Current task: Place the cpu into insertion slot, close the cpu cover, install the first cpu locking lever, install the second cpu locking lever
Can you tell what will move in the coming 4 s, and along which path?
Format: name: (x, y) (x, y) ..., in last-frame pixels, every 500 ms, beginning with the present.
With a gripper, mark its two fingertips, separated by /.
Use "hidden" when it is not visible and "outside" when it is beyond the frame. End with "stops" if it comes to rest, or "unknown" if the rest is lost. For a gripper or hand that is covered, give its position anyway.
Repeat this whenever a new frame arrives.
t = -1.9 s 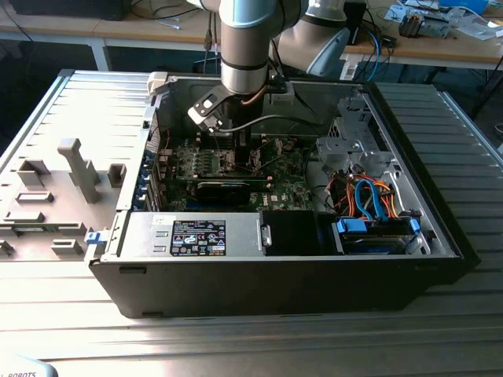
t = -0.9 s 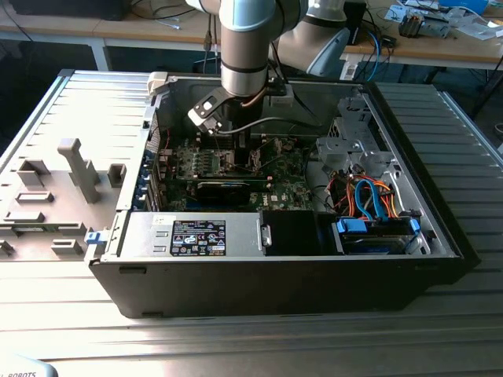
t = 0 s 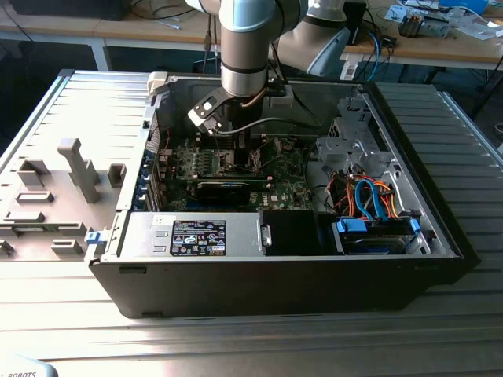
gripper: (240, 171)/(239, 157) (240, 172)/(239, 155) (240, 169)/(239, 153) (240, 167)/(240, 151) (240, 161)/(240, 157) (240, 159)/(240, 158) stops

